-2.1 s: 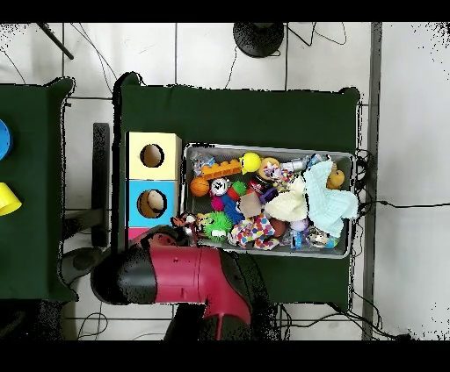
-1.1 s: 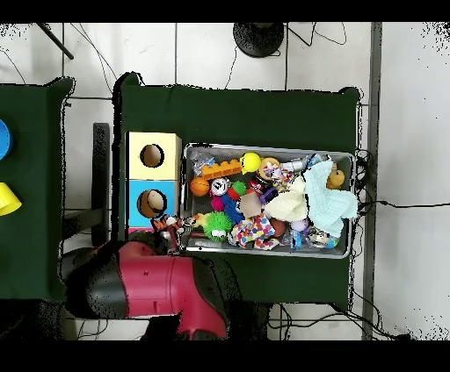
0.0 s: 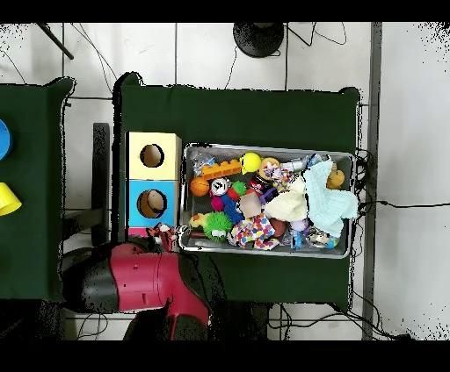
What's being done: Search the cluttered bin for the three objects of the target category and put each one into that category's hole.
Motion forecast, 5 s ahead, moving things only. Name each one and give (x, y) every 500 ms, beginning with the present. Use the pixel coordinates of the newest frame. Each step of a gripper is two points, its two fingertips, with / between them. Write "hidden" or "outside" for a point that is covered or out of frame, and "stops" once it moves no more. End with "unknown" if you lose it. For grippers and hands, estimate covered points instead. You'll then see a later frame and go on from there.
orange striped tiger plush toy: (162, 232) (165, 235) (168, 236) (165, 236) (163, 235) (163, 232) (164, 229) (163, 228) (152, 232) (147, 232) (149, 241)
gripper: (161, 234)/(161, 234) (164, 236)/(164, 236) (165, 237)/(165, 237) (164, 236)/(164, 236) (161, 234)/(161, 234) (162, 232)/(162, 232) (163, 228)/(163, 228) (162, 229)/(162, 229) (150, 233)/(150, 233) (146, 234)/(146, 234) (148, 242)/(148, 242)

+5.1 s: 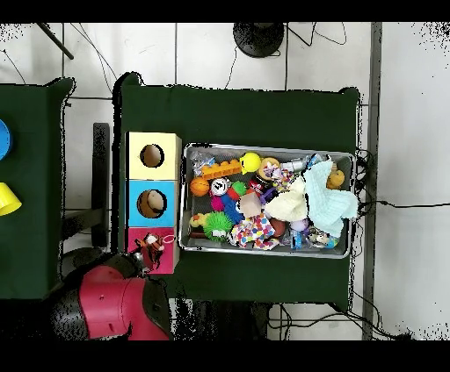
orange striped tiger plush toy: (150, 243) (152, 254) (151, 263) (157, 267) (163, 268) (161, 269) (157, 267) (154, 263) (150, 258) (150, 255) (151, 251)
gripper: (150, 248)/(150, 248) (150, 258)/(150, 258) (149, 268)/(149, 268) (158, 269)/(158, 269) (162, 272)/(162, 272) (159, 271)/(159, 271) (155, 270)/(155, 270) (150, 265)/(150, 265) (148, 261)/(148, 261) (143, 263)/(155, 258) (146, 261)/(158, 257)

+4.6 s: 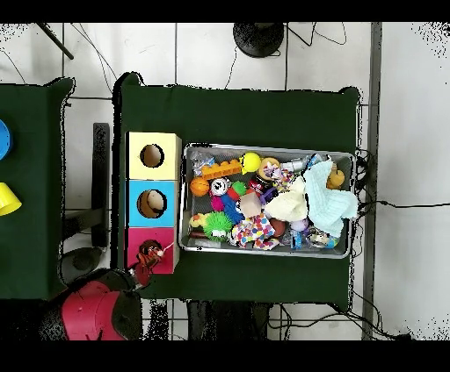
gripper: (143, 263)/(155, 258) (146, 261)/(158, 257) (147, 261)/(159, 256) (147, 261)/(159, 256) (147, 261)/(159, 256) (147, 261)/(159, 256) (147, 255)/(160, 251) (141, 248)/(154, 244) (138, 243)/(141, 242) stops

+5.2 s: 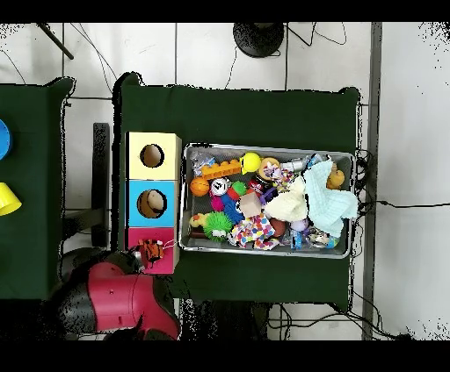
gripper: (141, 244)/(141, 244) (141, 247)/(141, 247) (140, 245)/(140, 245) (147, 237)/(147, 237) (151, 242)/(151, 242) (146, 247)/(146, 247) (152, 239)/(152, 239) (155, 239)/(155, 239) (154, 238)/(154, 238) (149, 244)/(149, 244) (146, 249)/(146, 249)

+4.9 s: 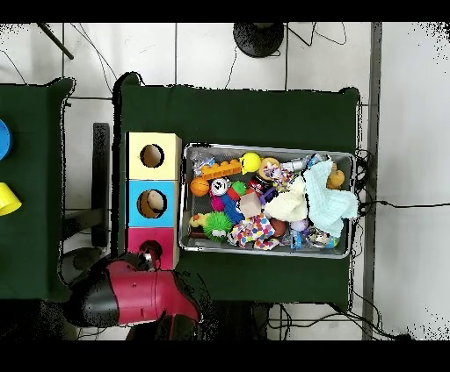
gripper: (146, 249)/(146, 249) (145, 248)/(145, 248) (148, 244)/(148, 244) (161, 237)/(161, 237) (172, 228)/(172, 228) (176, 216)/(176, 216) (169, 216)/(169, 216) (171, 223)/(171, 223) (185, 223)/(185, 223) (188, 235)/(188, 235) (187, 238)/(187, 238)

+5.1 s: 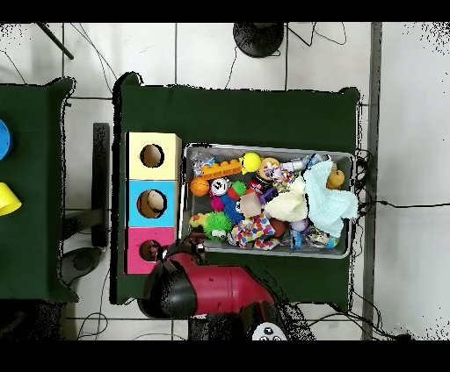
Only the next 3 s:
gripper: (184, 237)/(188, 237) (175, 237)/(190, 234) (170, 238)/(185, 234) (164, 242)/(179, 239) (174, 237)/(188, 233) (189, 241)/(204, 238) (187, 258)/(200, 252)

